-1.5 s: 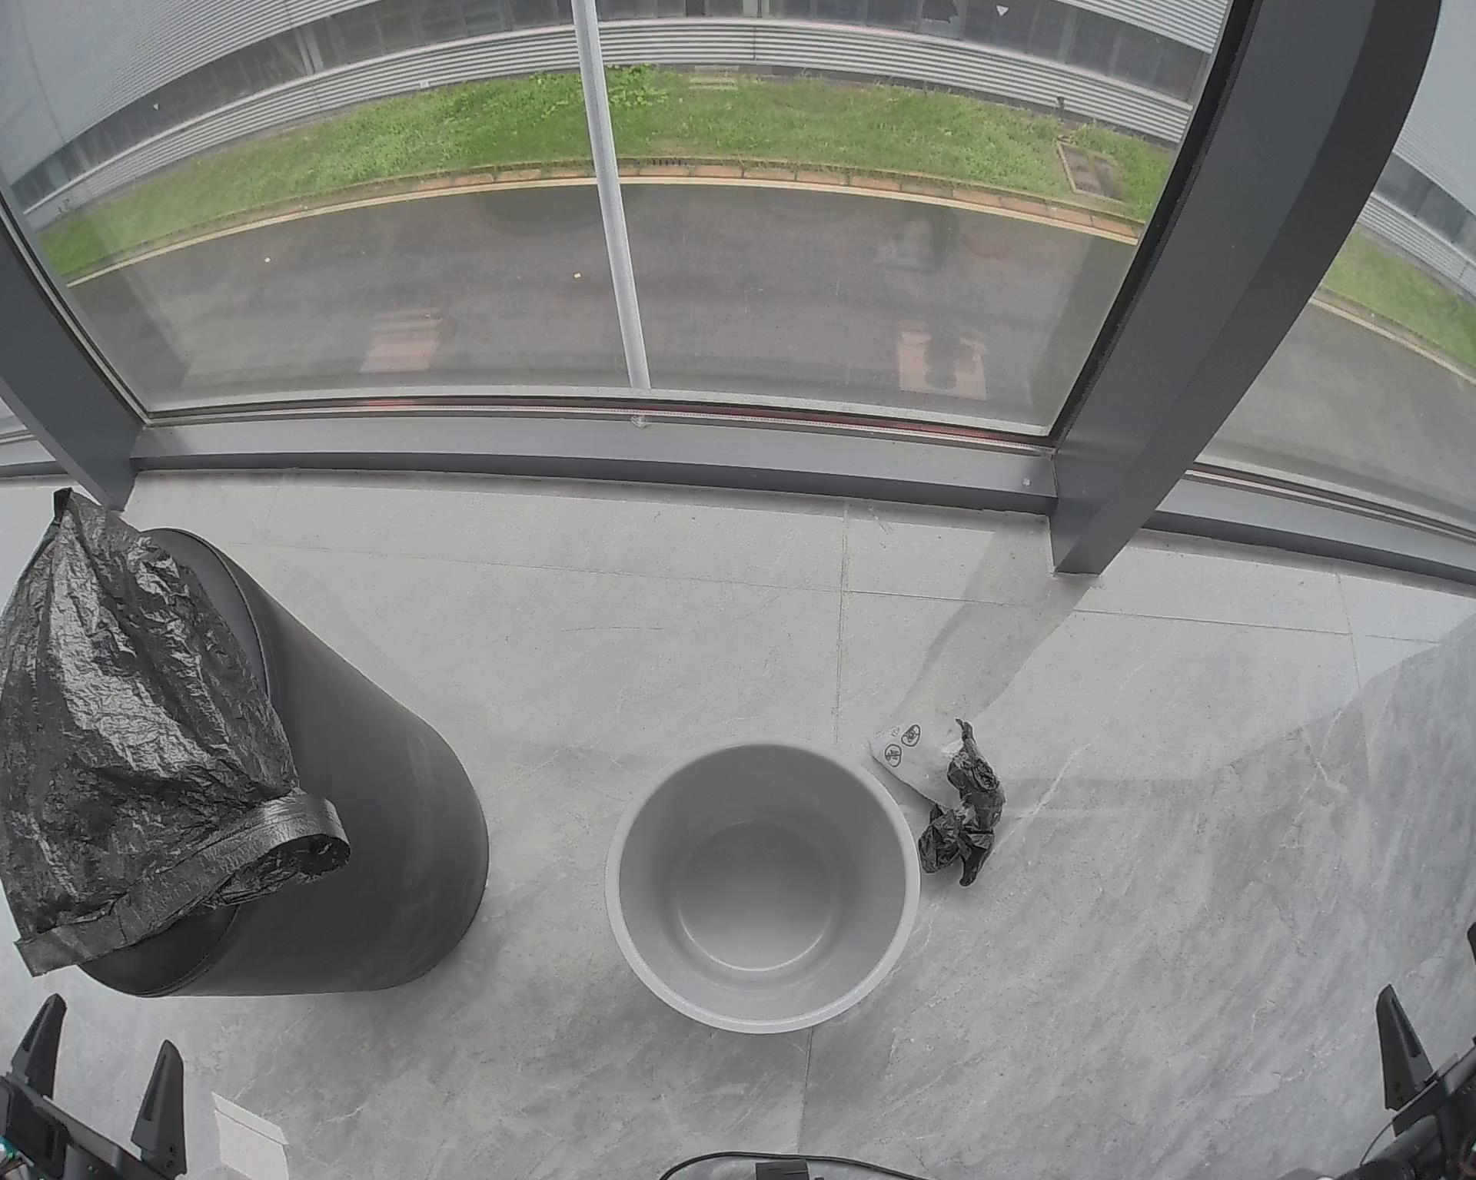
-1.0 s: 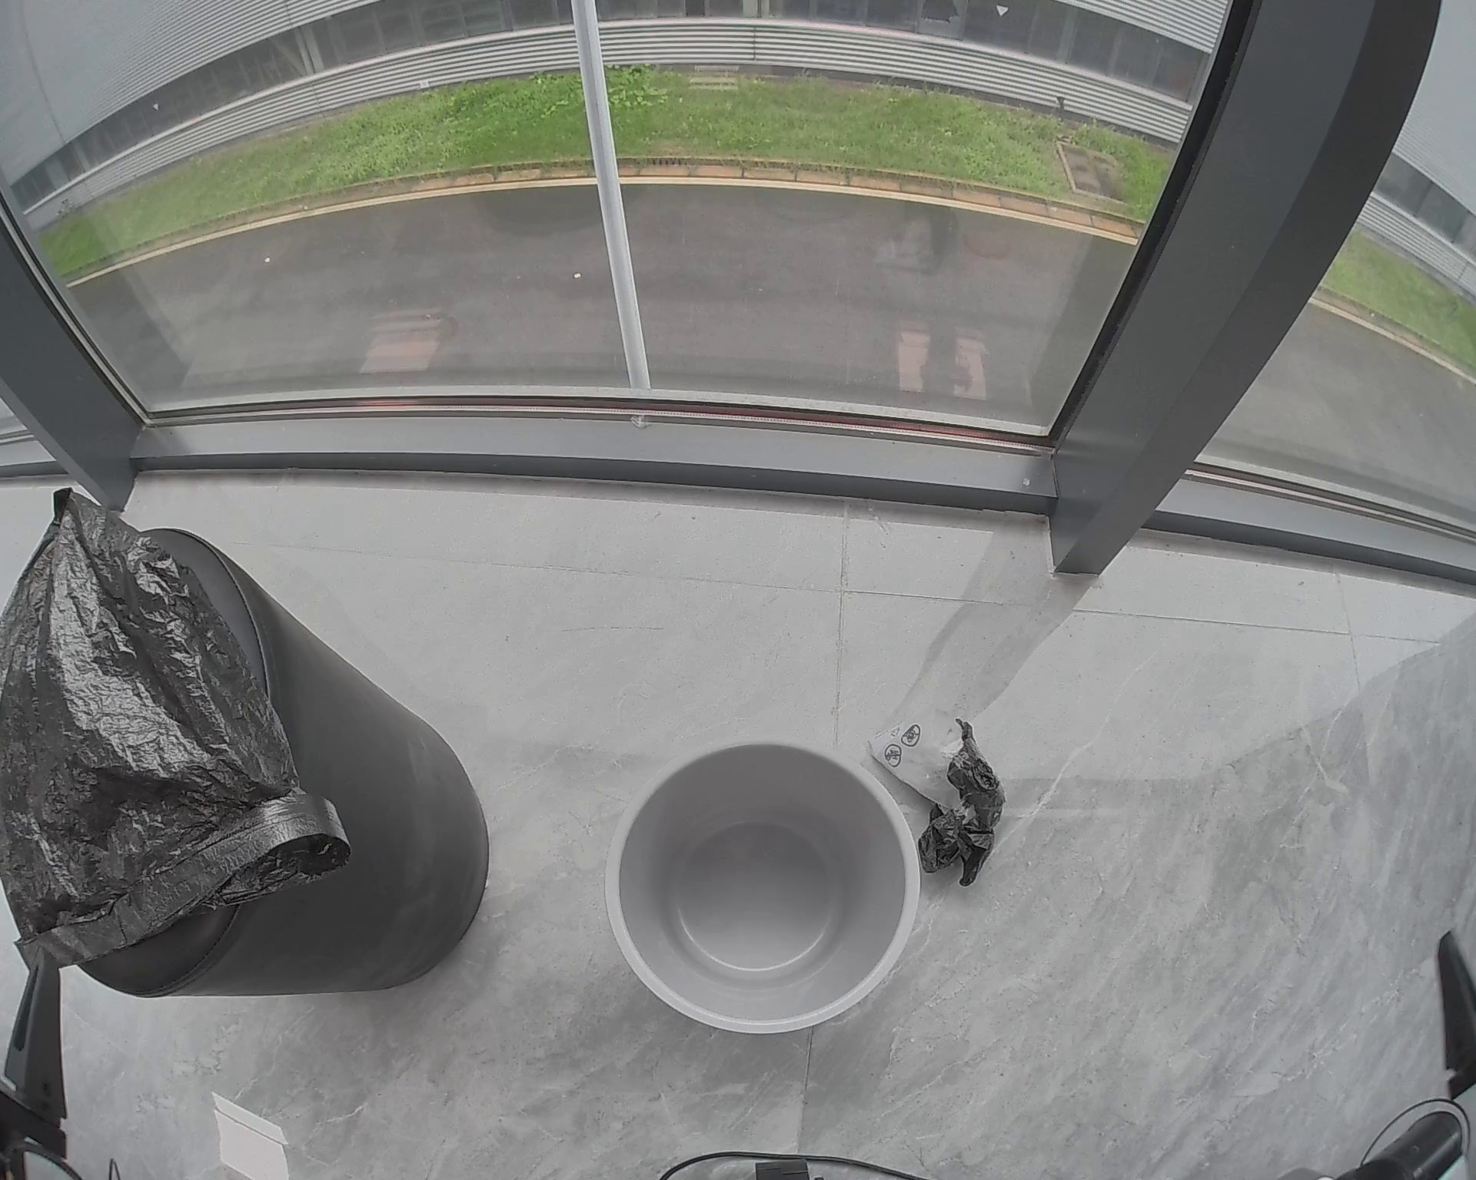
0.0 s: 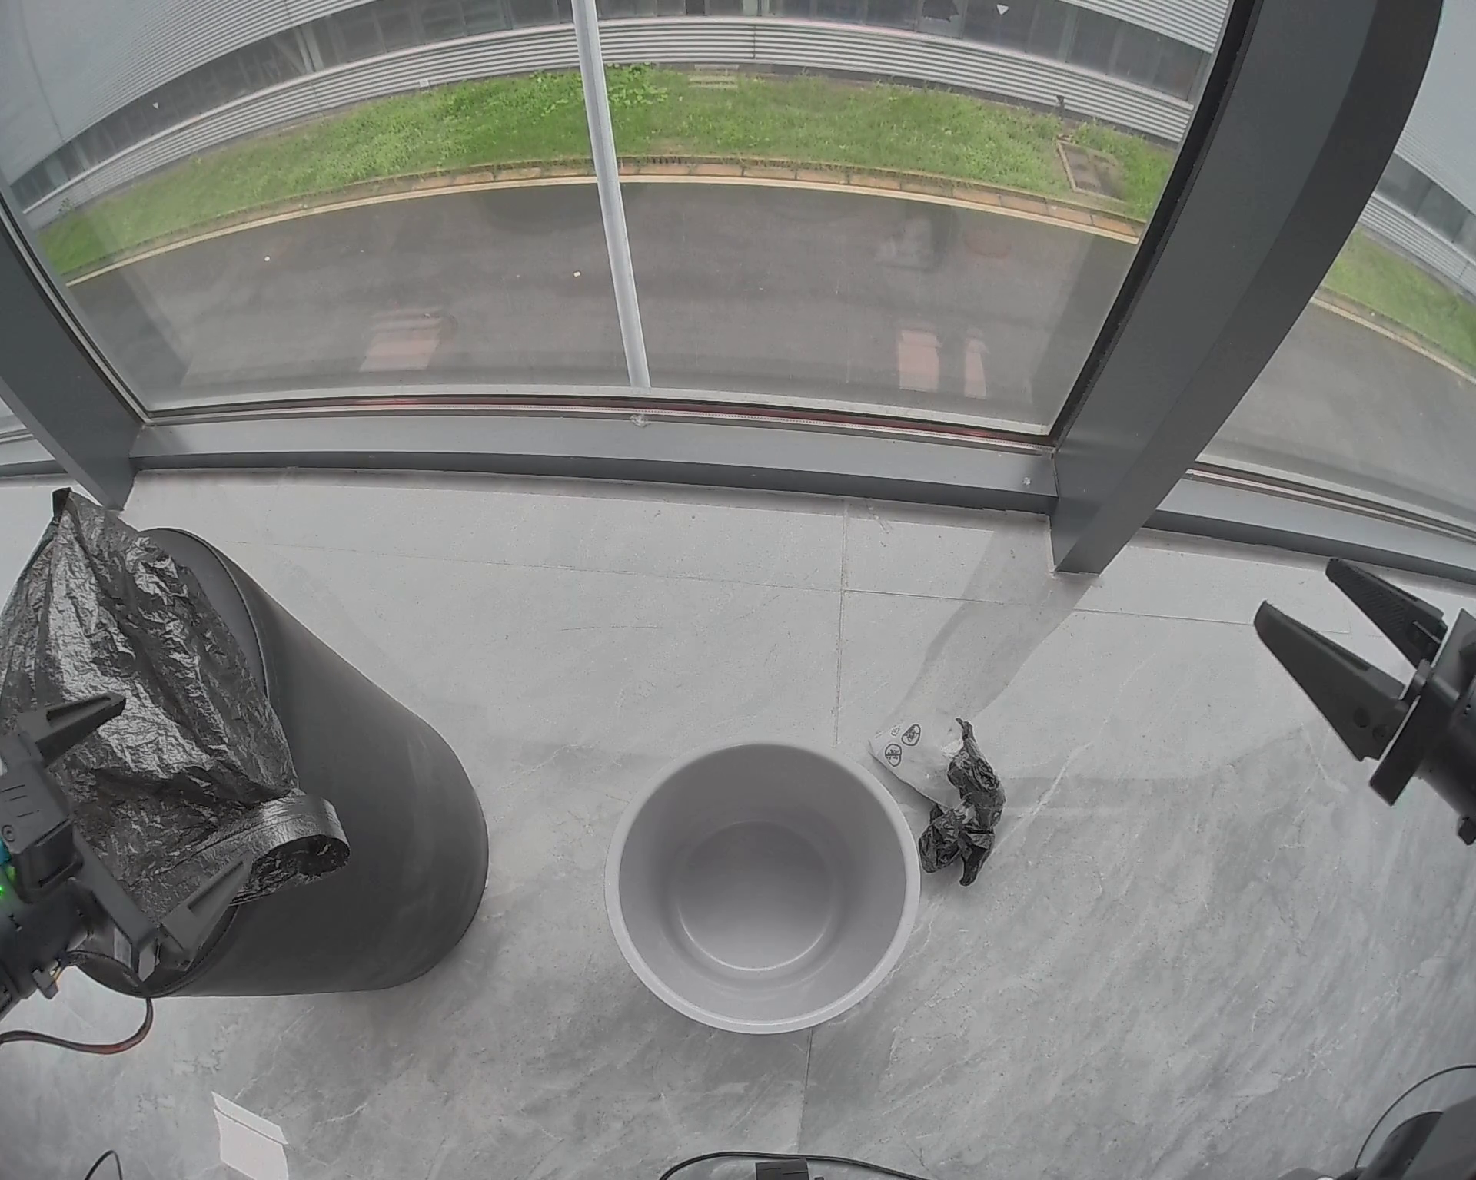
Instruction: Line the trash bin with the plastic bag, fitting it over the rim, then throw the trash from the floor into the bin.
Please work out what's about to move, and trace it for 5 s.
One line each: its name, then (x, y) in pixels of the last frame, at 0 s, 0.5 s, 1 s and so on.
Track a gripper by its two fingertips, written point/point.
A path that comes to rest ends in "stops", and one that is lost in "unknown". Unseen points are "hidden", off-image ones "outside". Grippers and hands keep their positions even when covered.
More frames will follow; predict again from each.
black plastic bag: (143, 756) (143, 756) (143, 756) (143, 754) (143, 751) (143, 747) (145, 739) (195, 723) (322, 599) (466, 449) (505, 435)
robot's left gripper: (132, 711)/(249, 857) (177, 713)/(276, 874) (225, 777)/(316, 942) (243, 748)/(338, 901) (238, 722)/(334, 865) (275, 787)/(285, 801) (279, 774)/(284, 780) (316, 597)/(321, 596) (346, 418)/(347, 411) (450, 208)/(451, 197) (541, 185)/(543, 173)
robot's right gripper: (1271, 611)/(1335, 570) (1196, 671)/(1275, 624) (1183, 683)/(1263, 635) (1173, 690)/(1255, 641) (1172, 691)/(1255, 643) (1175, 689)/(1257, 641) (1175, 694)/(1257, 644) (1171, 717)/(1253, 662) (1165, 685)/(1258, 641) (968, 528)/(1106, 509) (796, 600)/(952, 563)

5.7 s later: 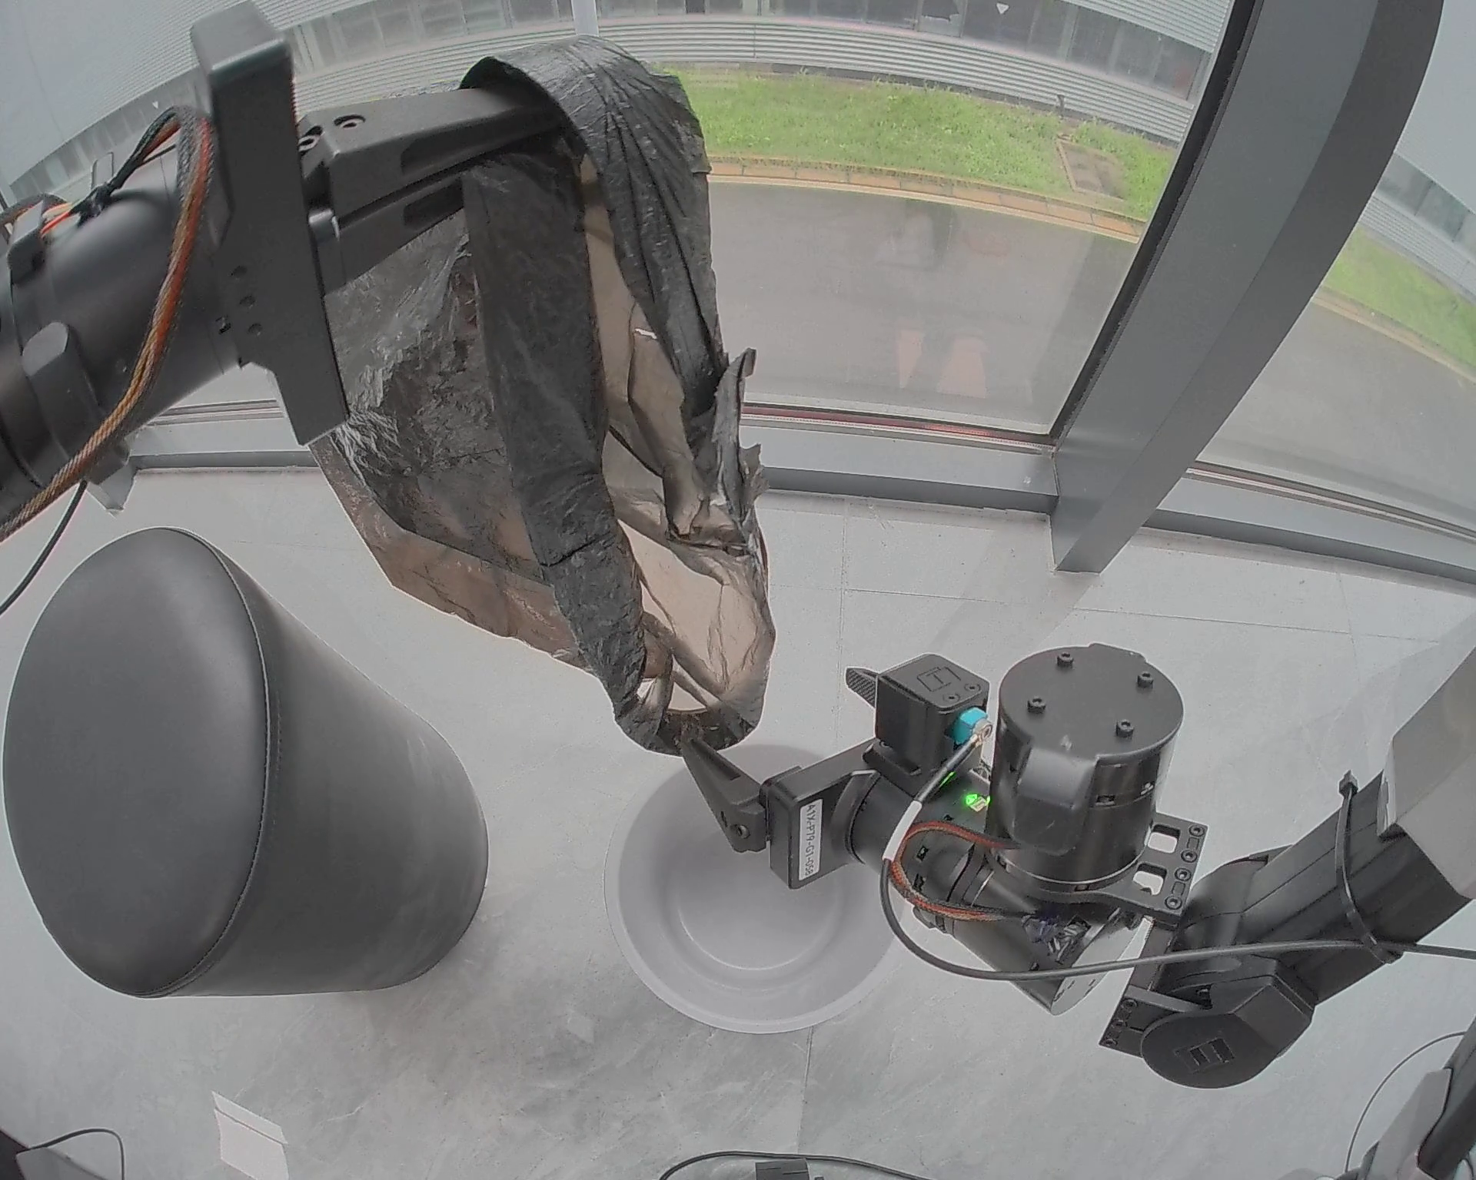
black plastic bag: (560, 403) (553, 380) (533, 376) (553, 387) (629, 560) (704, 733) (779, 906) (796, 968) (813, 976) (808, 954) (799, 929)
robot's left gripper: (598, 136)/(600, 122) (597, 107)/(598, 91) (581, 108)/(582, 91) (576, 137)/(577, 120) (525, 332)/(525, 318) (499, 551)/(499, 543) (580, 734)/(580, 728) (615, 879)/(615, 874) (651, 886)/(652, 882) (686, 880)/(688, 876) (689, 846)/(691, 842)
robot's right gripper: (694, 738)/(849, 680) (678, 698)/(826, 646) (678, 690)/(797, 647) (742, 686)/(748, 684) (833, 870)/(838, 866) (943, 970)/(947, 966) (941, 1015)/(944, 1011) (941, 1062)/(944, 1058) (944, 1060)/(947, 1056) (914, 995)/(917, 992) (875, 962)/(878, 959)

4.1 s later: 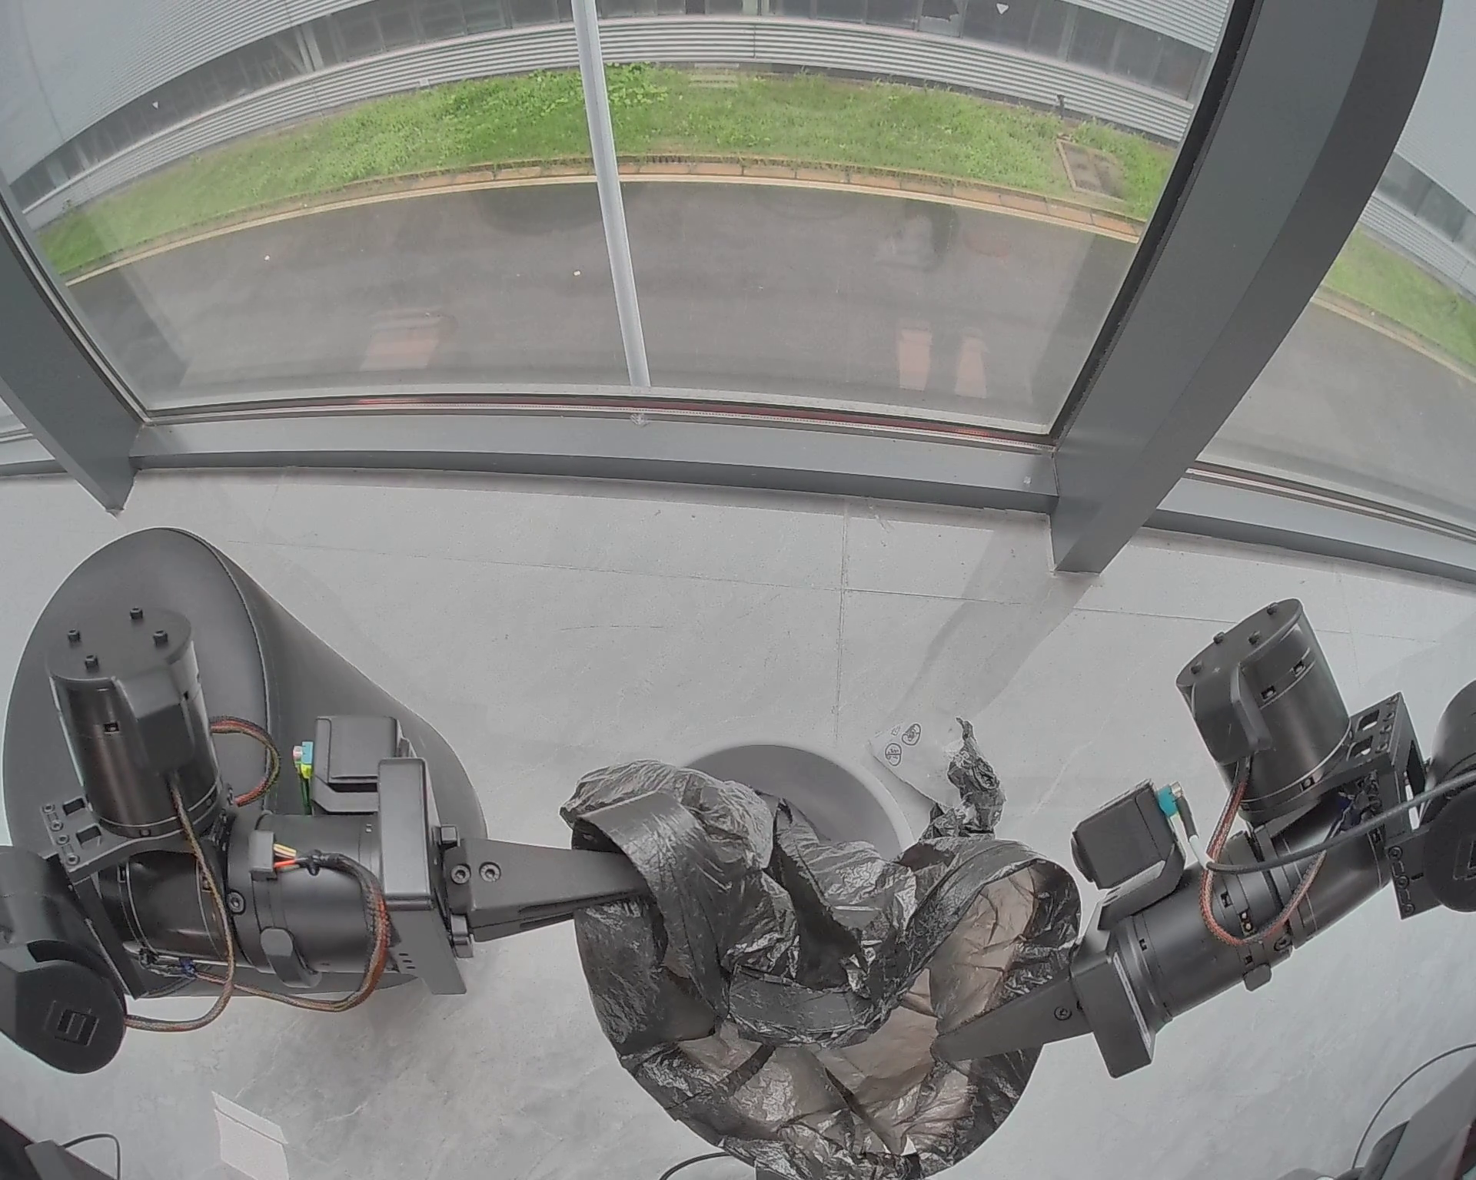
black plastic bag: (816, 975) (807, 949) (797, 924) (788, 902) (783, 894) (784, 897) (794, 914) (799, 927) (793, 929) (786, 933) (773, 935)
robot's left gripper: (660, 892)/(661, 887) (687, 870)/(689, 865) (691, 844)/(693, 840) (682, 835)/(684, 831) (696, 813)/(698, 809) (685, 790)/(687, 786) (670, 843)/(672, 839) (662, 872)/(664, 868) (653, 892)/(655, 888) stops
robot's right gripper: (945, 1049)/(948, 1046) (903, 983)/(906, 981) (872, 953)/(875, 951) (870, 906)/(873, 905) (856, 920)/(859, 918) (848, 902)/(851, 900) (891, 953)/(893, 952) (912, 982)/(914, 980) (918, 957)/(921, 956) (919, 961)/(924, 957) (920, 965)/(984, 925)

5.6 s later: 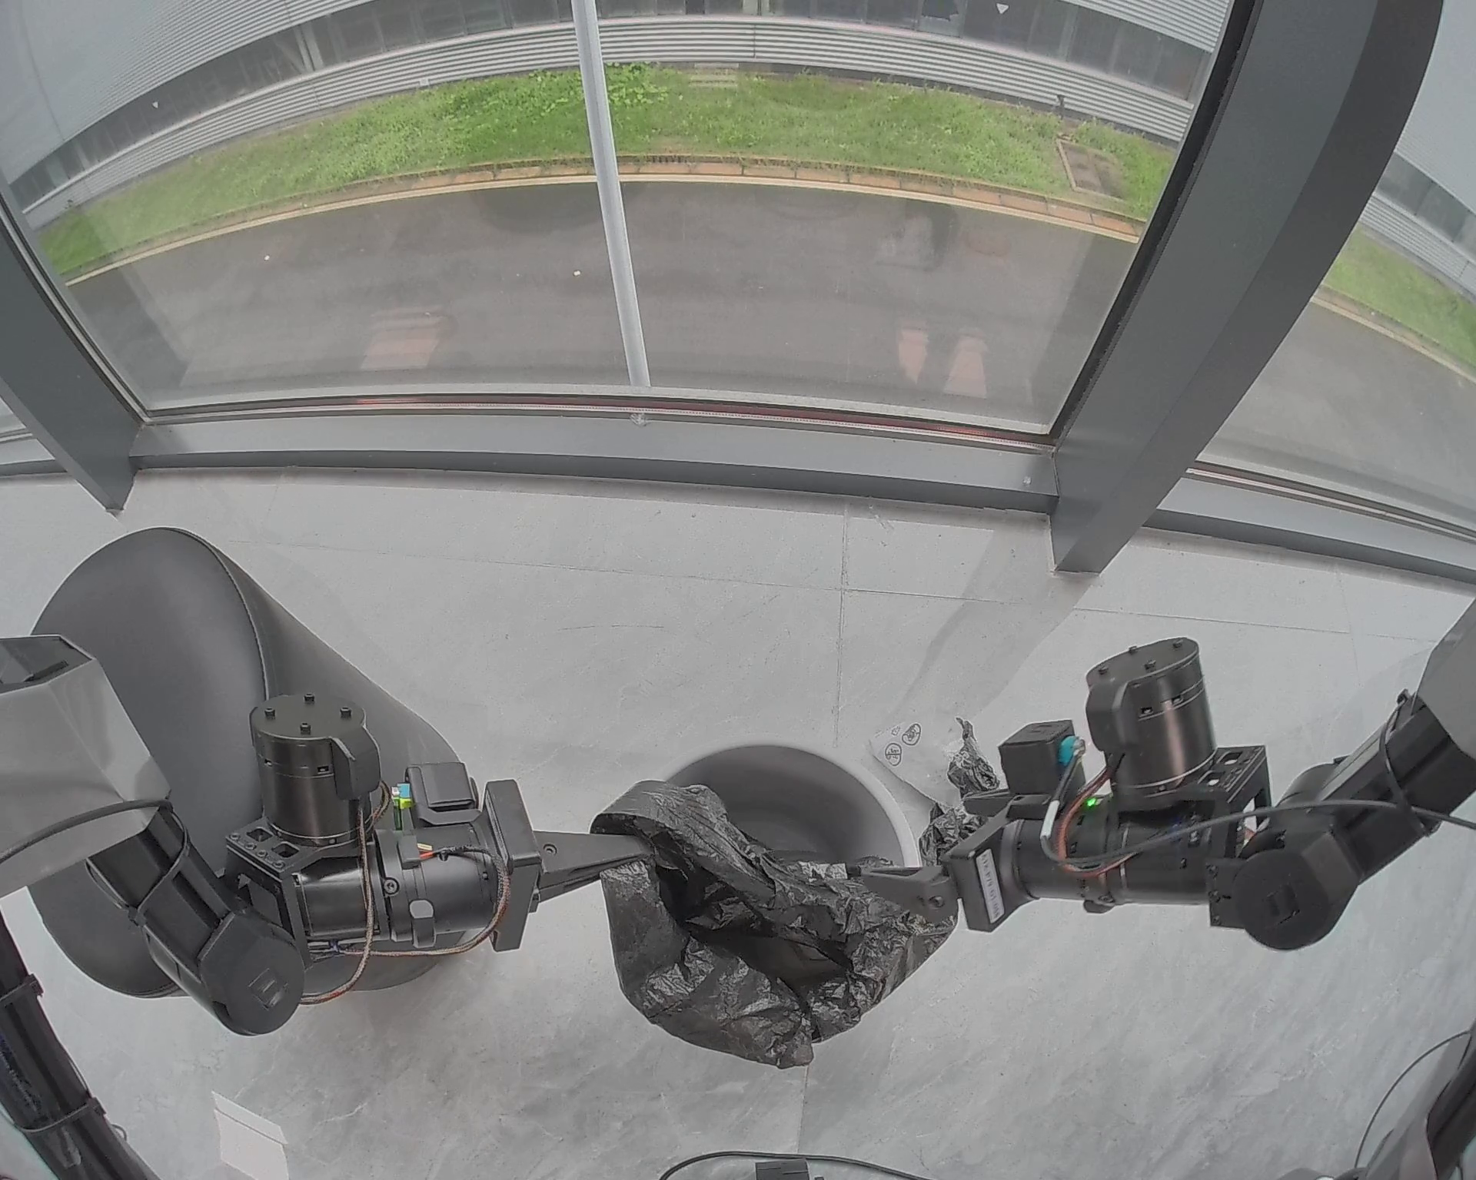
black plastic bag: (763, 927) (758, 922) (753, 918) (750, 915) (753, 911) (763, 886) (763, 876) (760, 871) (759, 867) (763, 864) (773, 860)
robot's left gripper: (644, 862)/(646, 858) (637, 842)/(639, 838) (637, 840)/(638, 836) (630, 836)/(632, 832) (598, 831)/(602, 830) (609, 848)/(614, 849) (616, 810)/(620, 810) (602, 819)/(607, 820) (596, 818)/(600, 819) (602, 830)/(606, 831) (590, 829)/(618, 832)
robot's right gripper: (877, 873)/(972, 808) (783, 946)/(879, 854) (783, 937)/(872, 860) (828, 881)/(832, 878) (839, 861)/(843, 858) (864, 781)/(868, 778) (870, 741)/(875, 739) (853, 728)/(857, 726) (860, 720)/(864, 718) stops

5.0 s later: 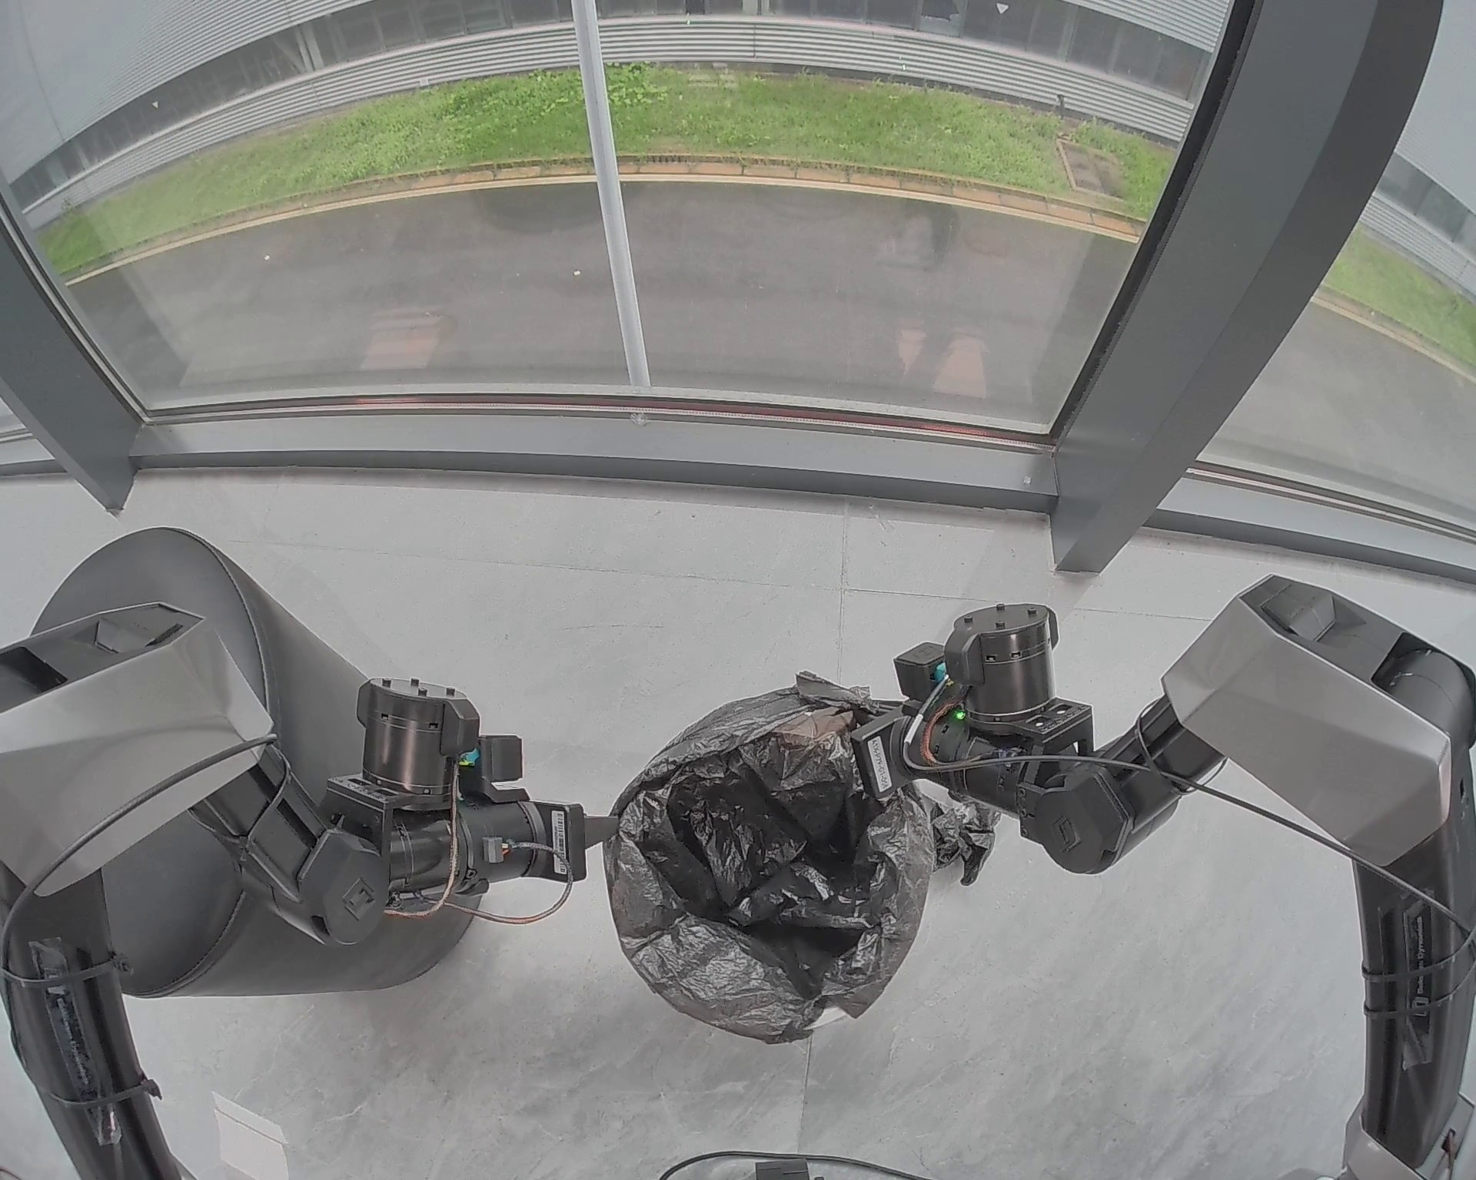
robot's left gripper: (590, 829)/(618, 832) (564, 814)/(657, 826) (567, 809)/(661, 821) (572, 796)/(672, 810) (591, 765)/(699, 796) (571, 738)/(678, 760) (549, 747)/(653, 764) (542, 752)/(646, 762) (603, 883)/(714, 898) (753, 951)/(856, 947) (767, 947)/(877, 978)
robot's right gripper: (860, 712)/(864, 710) (860, 708)/(864, 706) (816, 720)/(906, 676) (814, 708)/(914, 663) (863, 673)/(967, 648) (883, 651)/(987, 632) (884, 651)/(988, 632) (886, 655)/(989, 636) (888, 663)/(991, 643) (894, 678)/(996, 663) (894, 686)/(994, 673)

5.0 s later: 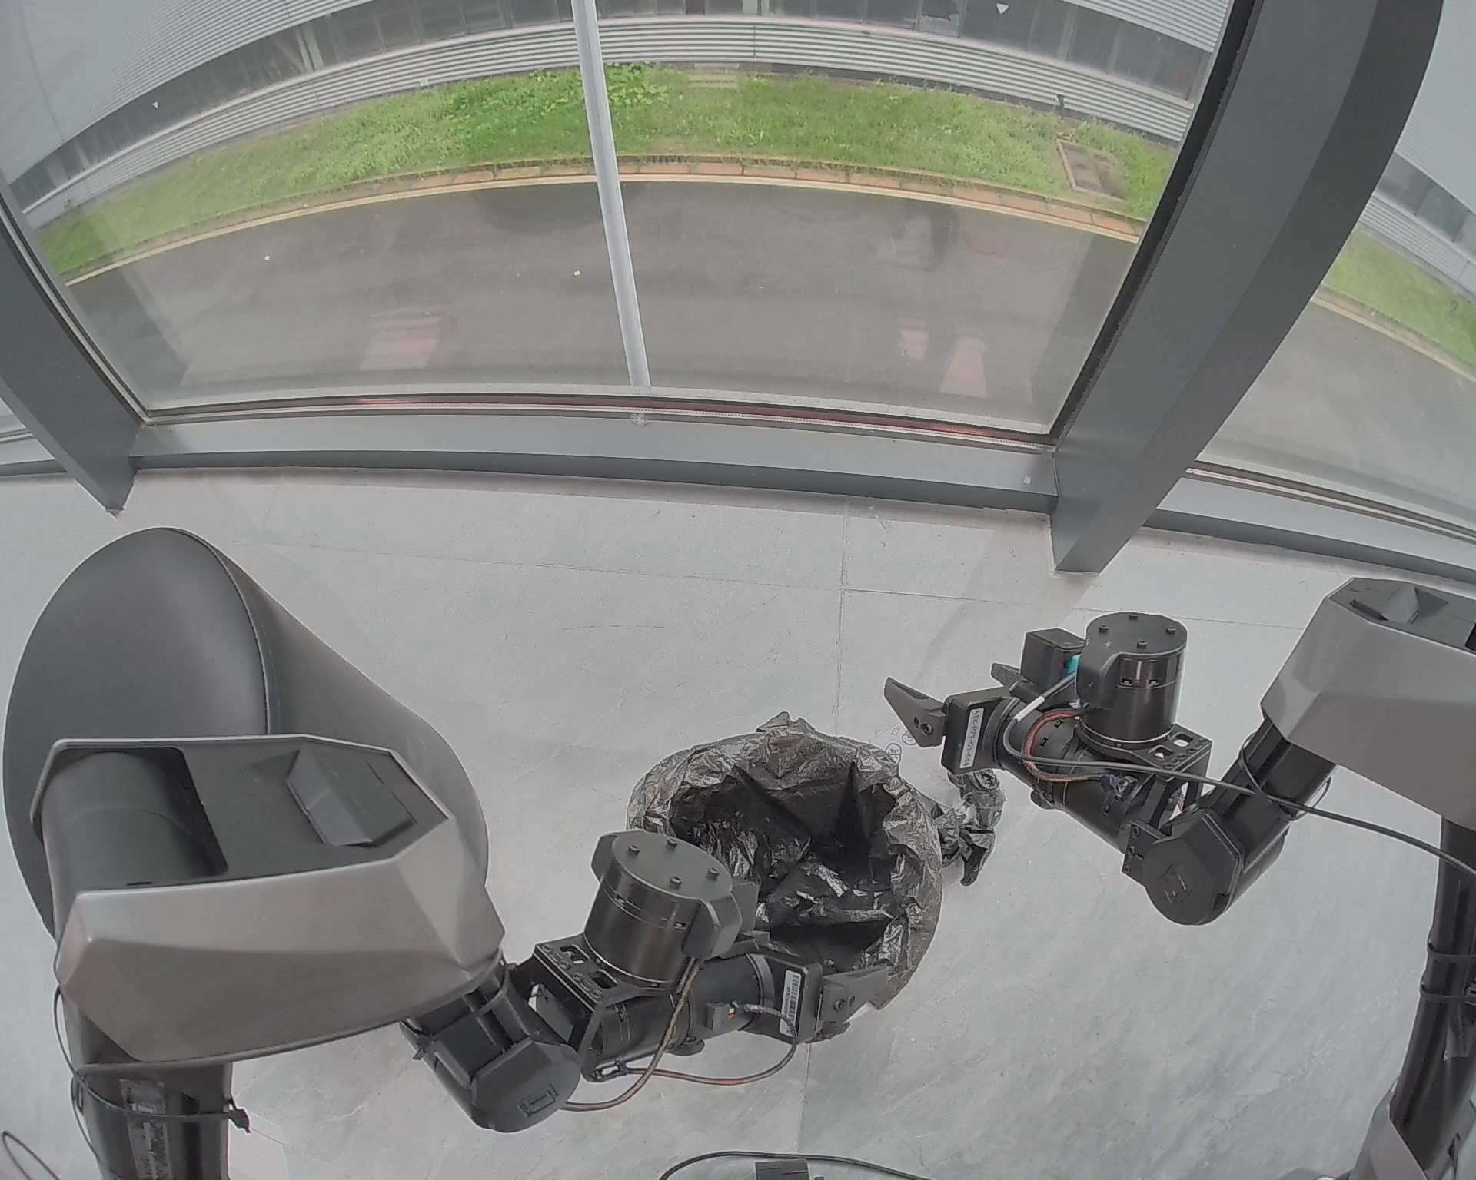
robot's left gripper: (767, 947)/(877, 978) (764, 996)/(870, 1032) (765, 971)/(876, 1007) (624, 775)/(745, 778) (507, 713)/(608, 691) (474, 694)/(568, 666) (477, 699)/(568, 673) (478, 704)/(569, 678) stops
robot's right gripper: (894, 686)/(994, 673) (894, 694)/(993, 681) (895, 699)/(993, 687) (918, 712)/(1012, 711) (917, 704)/(1008, 714) (917, 710)/(1004, 718) (903, 721)/(987, 718) (896, 734)/(979, 732) (896, 753)/(978, 745) (901, 773)/(983, 762) (945, 772)/(951, 771)

